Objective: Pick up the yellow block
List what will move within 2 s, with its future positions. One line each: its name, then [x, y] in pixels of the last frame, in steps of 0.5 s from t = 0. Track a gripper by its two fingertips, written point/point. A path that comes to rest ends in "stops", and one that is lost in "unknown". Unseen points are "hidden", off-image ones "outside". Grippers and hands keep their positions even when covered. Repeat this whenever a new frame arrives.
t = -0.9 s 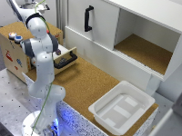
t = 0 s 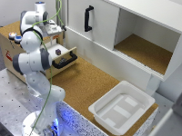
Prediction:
gripper: [51, 40]/[41, 43] [53, 46]/[43, 50] [53, 51]/[44, 55] [54, 53]/[45, 57] [52, 55]/[47, 57]

